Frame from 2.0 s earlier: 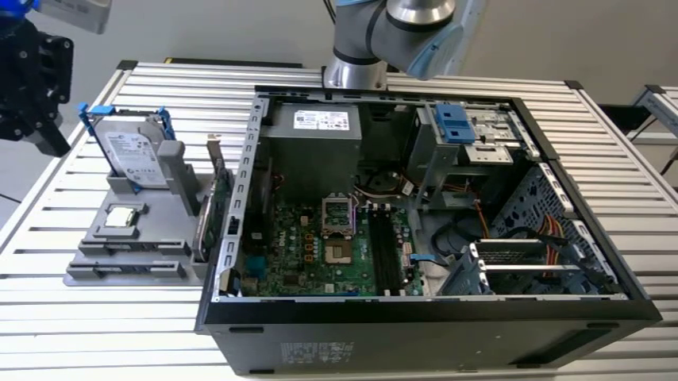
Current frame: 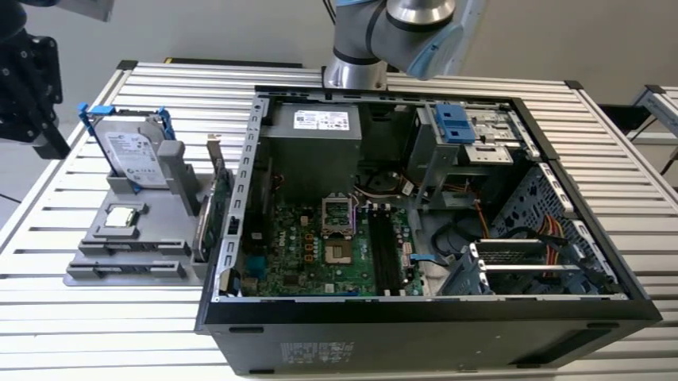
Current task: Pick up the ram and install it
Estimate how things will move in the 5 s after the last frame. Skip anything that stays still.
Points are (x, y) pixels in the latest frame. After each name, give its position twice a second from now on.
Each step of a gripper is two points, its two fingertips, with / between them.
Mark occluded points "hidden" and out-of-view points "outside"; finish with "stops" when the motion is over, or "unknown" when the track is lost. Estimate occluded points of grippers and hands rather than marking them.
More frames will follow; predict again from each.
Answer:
gripper: (57, 154)/(57, 154) (57, 154)/(57, 154) (57, 154)/(57, 154) (58, 148)/(52, 158) (67, 116)/(30, 178) (67, 116)/(30, 178) (68, 116)/(31, 179) (71, 119)/(35, 182) (75, 123)/(37, 185) (78, 127)/(40, 189) (80, 130)/(42, 192)

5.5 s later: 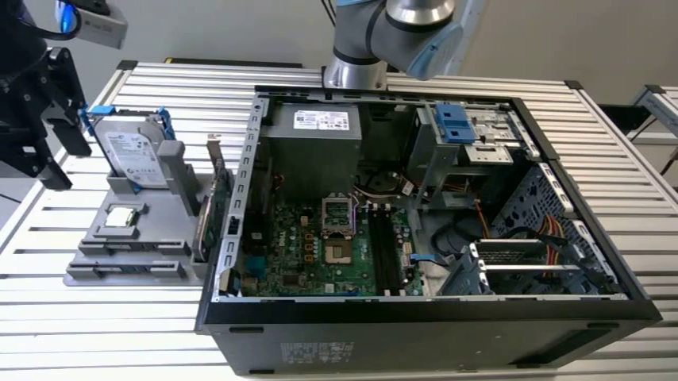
gripper: (83, 133)/(46, 194) (85, 137)/(48, 198) (86, 141)/(49, 201) (87, 145)/(50, 205) (88, 149)/(51, 209) (89, 153)/(52, 212) (91, 156)/(54, 215) (91, 156)/(54, 215) (92, 158)/(56, 217) (94, 160)/(58, 218) (96, 161)/(61, 220)

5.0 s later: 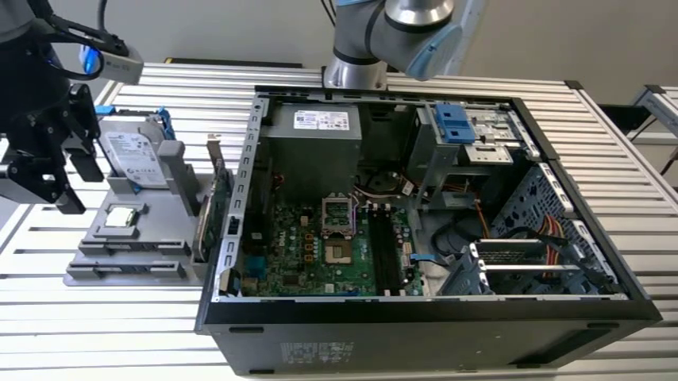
gripper: (96, 161)/(61, 220) (98, 164)/(64, 221) (99, 165)/(65, 222) (100, 166)/(65, 223) (101, 169)/(68, 226) (104, 172)/(72, 229) (107, 175)/(75, 232) (109, 177)/(78, 234) (111, 179)/(82, 236) (113, 182)/(85, 239) (115, 185)/(88, 241)

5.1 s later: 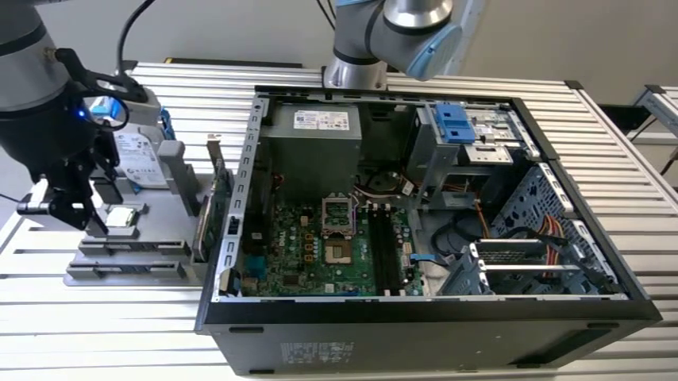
gripper: (115, 185)/(88, 242) (117, 189)/(90, 246) (118, 193)/(91, 250) (118, 196)/(92, 254) (119, 200)/(93, 258) (119, 204)/(94, 263) (119, 216)/(93, 277) (122, 220)/(97, 280) (124, 223)/(100, 283) (126, 226)/(102, 286) (128, 229)/(105, 288)

